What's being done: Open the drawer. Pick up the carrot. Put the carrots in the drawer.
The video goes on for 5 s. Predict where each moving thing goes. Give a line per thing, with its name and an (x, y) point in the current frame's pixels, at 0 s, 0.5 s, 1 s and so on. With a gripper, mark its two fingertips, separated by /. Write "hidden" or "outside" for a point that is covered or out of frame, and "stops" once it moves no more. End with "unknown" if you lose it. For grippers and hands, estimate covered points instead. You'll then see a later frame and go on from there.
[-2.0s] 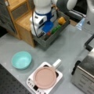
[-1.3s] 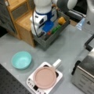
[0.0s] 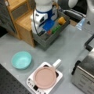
gripper: (45, 32)/(48, 29) (45, 31)/(48, 28) (44, 31)/(48, 28) (44, 31)/(48, 28) (44, 31)/(48, 28) (44, 31)/(48, 28) (44, 31)/(48, 28) (43, 32)/(49, 27) (42, 33)/(50, 26) (41, 33)/(50, 26) (42, 32)/(53, 28)

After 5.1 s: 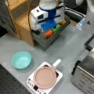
gripper: (42, 32)/(54, 28) (45, 32)/(58, 32) (49, 33)/(63, 35) (53, 33)/(66, 36) (57, 33)/(70, 36) (59, 33)/(71, 37) (62, 33)/(73, 38) (64, 33)/(75, 38) (64, 34)/(75, 39) (64, 34)/(75, 39) (62, 33)/(72, 38)

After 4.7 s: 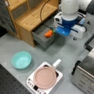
orange toy carrot with green top: (52, 32) (51, 31) (50, 31) (49, 29) (47, 28) (43, 27) stops
grey fabric drawer: (50, 29) (49, 29) (48, 29) (47, 27) (46, 27) (42, 25) stops
gripper: (64, 34)/(74, 39) (61, 32)/(70, 37) (59, 31)/(69, 36) (57, 30)/(67, 35) (56, 29)/(65, 33) (53, 27)/(62, 31) (52, 27)/(62, 31) (52, 27)/(62, 31) (54, 27)/(64, 31) (56, 27)/(66, 31) (57, 27)/(68, 32)

